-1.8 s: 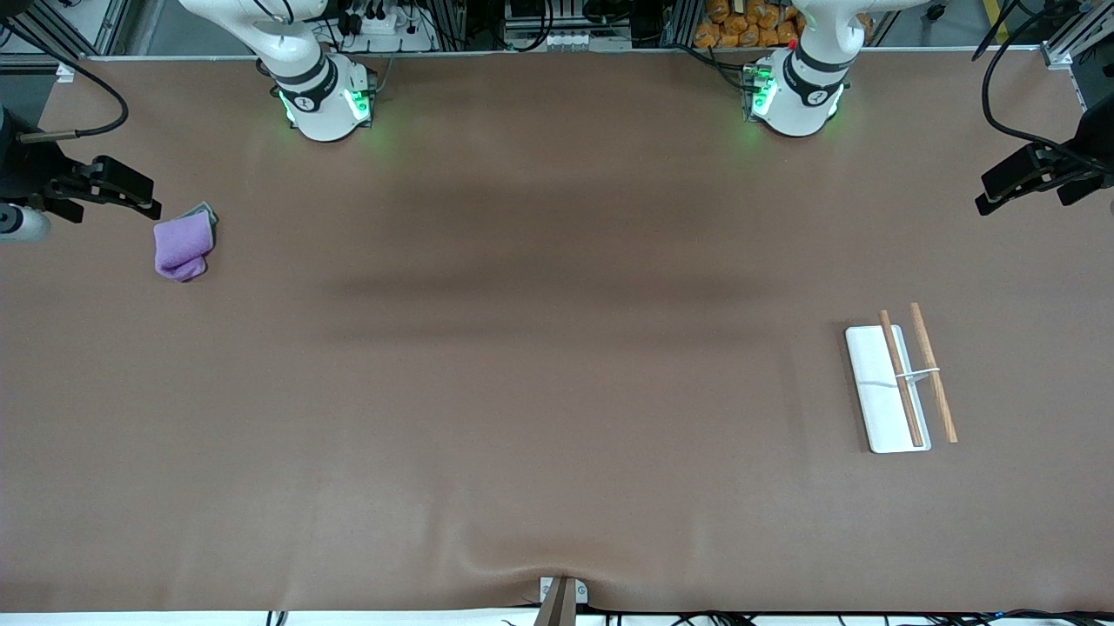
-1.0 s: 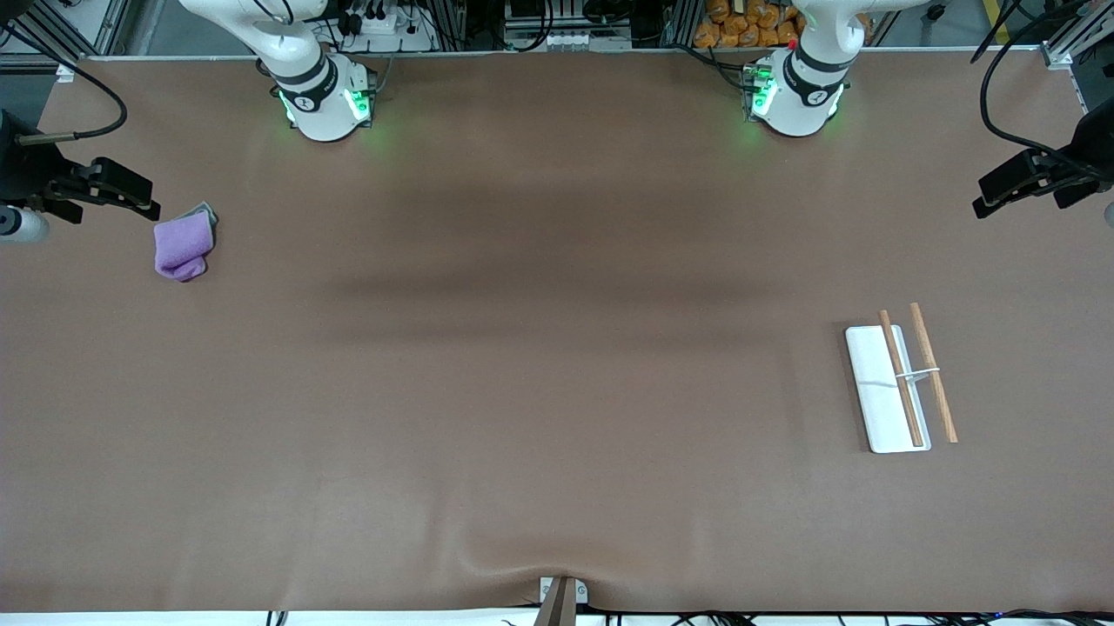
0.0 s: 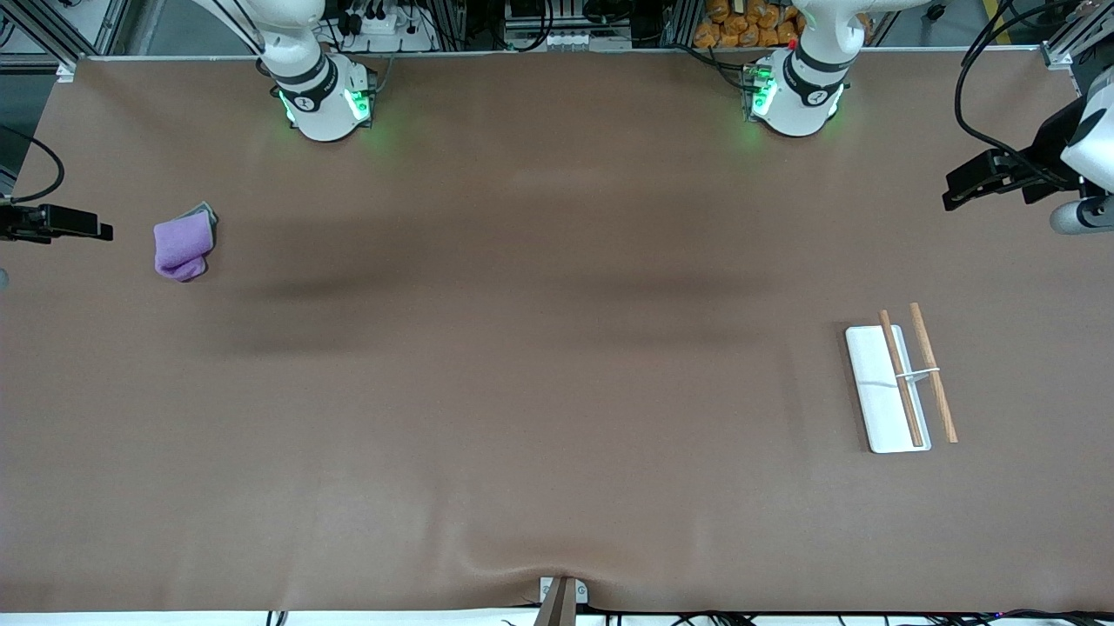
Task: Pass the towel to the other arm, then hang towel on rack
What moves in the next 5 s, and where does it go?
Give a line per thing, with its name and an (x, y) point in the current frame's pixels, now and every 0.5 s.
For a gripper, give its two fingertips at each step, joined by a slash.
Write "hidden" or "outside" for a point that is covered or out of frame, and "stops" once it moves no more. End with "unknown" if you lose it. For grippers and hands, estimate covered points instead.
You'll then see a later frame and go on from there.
purple and grey towel: (183, 243) (183, 243) (183, 243) (183, 243) (184, 242) (184, 242) (188, 238) (196, 243) (230, 235) (276, 221) (322, 206)
robot's left gripper: (948, 204)/(1020, 197) (916, 200)/(989, 197) (917, 204)/(990, 202) (929, 176)/(1005, 174) (913, 173)/(988, 172) (913, 170)/(989, 169) (926, 172)/(1001, 170) (933, 183)/(1010, 180) (931, 184)/(1007, 182) (924, 184)/(1000, 182) (901, 191)/(976, 193)
robot's right gripper: (50, 235)/(108, 233) (66, 245)/(114, 240) (111, 248)/(154, 242) (121, 259)/(160, 248) (147, 266)/(170, 258) (158, 262)/(163, 260) (165, 254)/(166, 253) (170, 241)/(171, 241) (193, 220)/(194, 220) (233, 200)/(234, 200) (300, 187)/(301, 188)

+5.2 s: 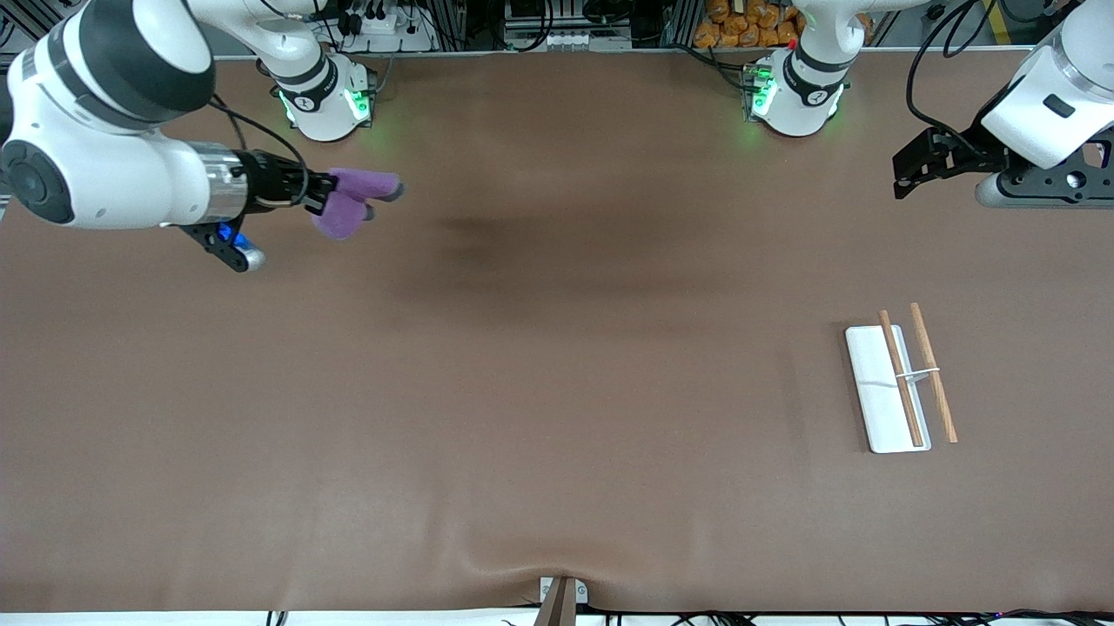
purple and grey towel: (353, 198) (431, 211) (509, 237) (574, 258) (596, 264) (605, 268) (606, 271) (611, 277) stops
robot's left gripper: (899, 193)/(974, 195) (880, 204)/(951, 208) (828, 214)/(892, 212) (751, 242)/(806, 225) (713, 295)/(748, 263) (685, 298)/(712, 259) (666, 300)/(689, 257) (651, 304)/(669, 264) (629, 304)/(645, 267) (627, 293)/(636, 272) (633, 280)/(633, 279)
robot's right gripper: (332, 181)/(333, 181) (422, 192)/(423, 193) (495, 220)/(495, 221) (568, 238)/(568, 239) (594, 246)/(594, 247) (601, 250)/(601, 251) (601, 255)/(601, 256) stops

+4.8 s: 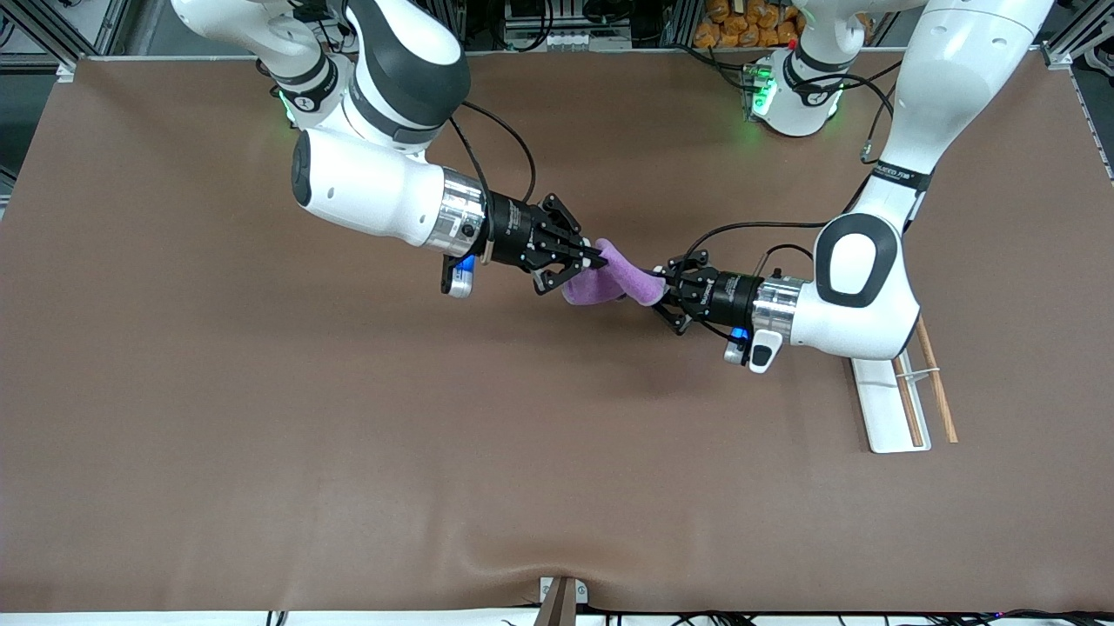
purple and grey towel: (611, 278) (614, 278) (712, 295) (772, 309) (817, 318) (862, 327) (884, 339) (886, 353) (886, 361) (902, 360) (918, 367)
robot's left gripper: (630, 287)/(636, 273) (636, 282)/(636, 281) (713, 282)/(713, 281) (786, 283)/(787, 282) (849, 299)/(850, 299) (907, 307)/(908, 307) (928, 316)/(929, 316) (928, 341)/(929, 341) (923, 348)/(924, 348) (948, 353)/(949, 353) (975, 362)/(976, 362)
robot's right gripper: (605, 261)/(605, 262) (605, 259)/(605, 265) (599, 235)/(600, 285) (572, 221)/(579, 282) (471, 195)/(494, 253) (349, 174)/(395, 215) (255, 192)/(320, 212) (168, 226)/(237, 226) (119, 233)/(182, 223) (94, 227)/(160, 223) (108, 230)/(179, 223)

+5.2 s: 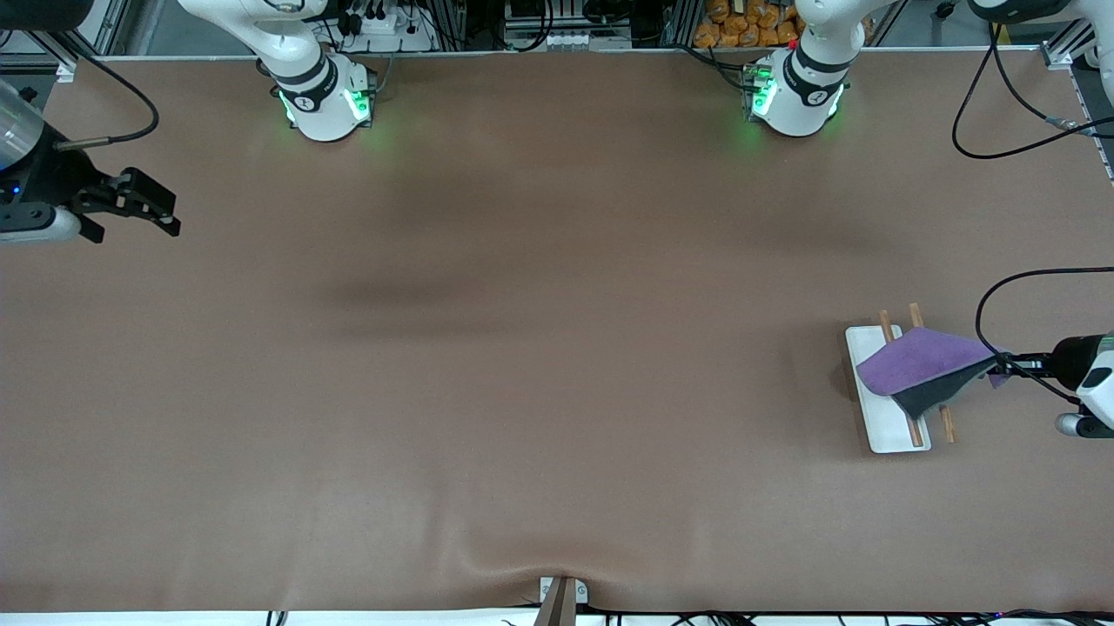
robot's left gripper: (989, 368)/(990, 368) (984, 374)/(985, 374) (970, 383)/(977, 384) (982, 379)/(1025, 384) (1018, 355)/(1066, 367) (1011, 345)/(1070, 359) (975, 310)/(1041, 319) (951, 270)/(1023, 270) (931, 241)/(1008, 240) (927, 225)/(1004, 223) (932, 218)/(1009, 216)
robot's right gripper: (103, 236)/(174, 229) (92, 245)/(164, 239) (90, 244)/(162, 239) stops

